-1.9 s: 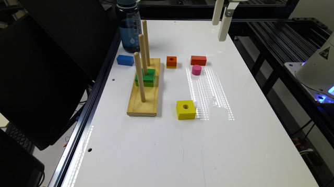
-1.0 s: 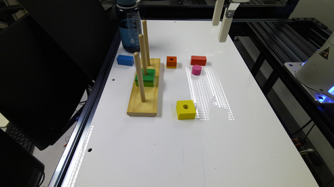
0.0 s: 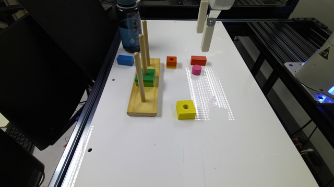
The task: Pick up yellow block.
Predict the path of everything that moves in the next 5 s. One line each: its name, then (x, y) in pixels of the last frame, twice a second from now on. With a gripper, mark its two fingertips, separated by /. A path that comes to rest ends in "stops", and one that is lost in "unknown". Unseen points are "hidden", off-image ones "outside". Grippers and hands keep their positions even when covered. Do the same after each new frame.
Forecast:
white robot gripper: (205, 50)/(199, 32) (201, 58)/(196, 37) (200, 64)/(195, 42) (198, 66)/(193, 44) (200, 75)/(194, 52) (197, 86)/(193, 62) (195, 95)/(191, 71) (193, 101)/(189, 77) (192, 105)/(188, 81) (191, 112)/(188, 87) (189, 120)/(186, 95)

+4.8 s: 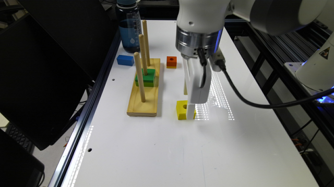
white robot gripper: (189, 118)/(186, 94) (188, 121)/(186, 97) (187, 124)/(185, 100) (186, 126)/(184, 102) (183, 126)/(182, 102) (182, 125)/(181, 104) (182, 124)/(181, 106) (182, 123)/(181, 107) (182, 123)/(181, 107) (182, 123)/(181, 107) (182, 119)/(181, 103)

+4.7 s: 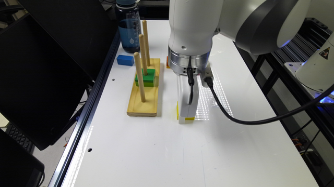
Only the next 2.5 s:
yellow block with hole: (186, 111) (187, 104) (188, 97) (189, 89) (191, 80) (192, 75)
white robot gripper: (182, 123)/(181, 107) (182, 116)/(182, 100) (183, 110)/(182, 94) (184, 103)/(183, 87) (185, 94)/(184, 78) (186, 89)/(184, 73)

